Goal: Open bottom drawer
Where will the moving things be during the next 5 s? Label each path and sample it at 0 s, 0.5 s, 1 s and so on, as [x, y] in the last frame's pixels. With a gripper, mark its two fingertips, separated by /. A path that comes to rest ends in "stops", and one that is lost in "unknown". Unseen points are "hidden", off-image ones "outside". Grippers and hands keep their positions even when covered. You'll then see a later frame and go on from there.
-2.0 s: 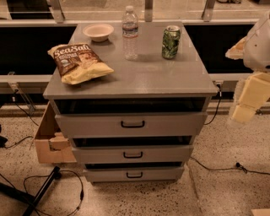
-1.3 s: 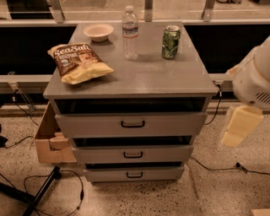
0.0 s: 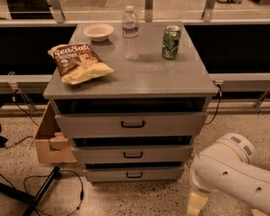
robot gripper with yellow fingers: [195, 156]/[192, 214] [187, 157]/[183, 213] [172, 161]/[168, 213] [155, 166]/[152, 212] [148, 168]/[144, 208] [149, 168]/[145, 208] [150, 168]/[146, 207] [151, 168]/[148, 205] [152, 167]/[150, 203] [153, 167]/[152, 201] [154, 167]/[153, 200]

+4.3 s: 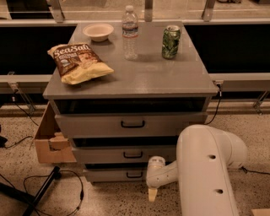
gray drawer with black handle: [134, 173] [134, 173] [134, 173] [134, 174] [134, 175] [134, 183] [134, 186] stops
robot gripper with yellow fingers: [153, 167]/[151, 201] [154, 167]/[152, 200] [154, 169]/[153, 195] [154, 172]/[153, 189] [154, 175]/[153, 183] [155, 179]/[155, 185] [156, 181]/[156, 186] [156, 180]/[156, 187] [156, 175]/[155, 198] [156, 172]/[154, 208] [158, 177]/[155, 212]

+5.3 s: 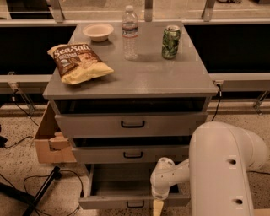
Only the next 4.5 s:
gray drawer with black handle: [134, 186] [134, 186] [134, 186] [134, 187] [135, 190] [135, 195] stops
robot gripper with yellow fingers: [160, 181]/[157, 214] [162, 182]/[158, 214] [166, 186]/[161, 214] [169, 193]/[164, 214] [167, 205]/[164, 214] [167, 213]/[166, 214] [167, 214]/[167, 214] [167, 212]/[166, 214] [167, 202]/[164, 214] [168, 195]/[164, 214]

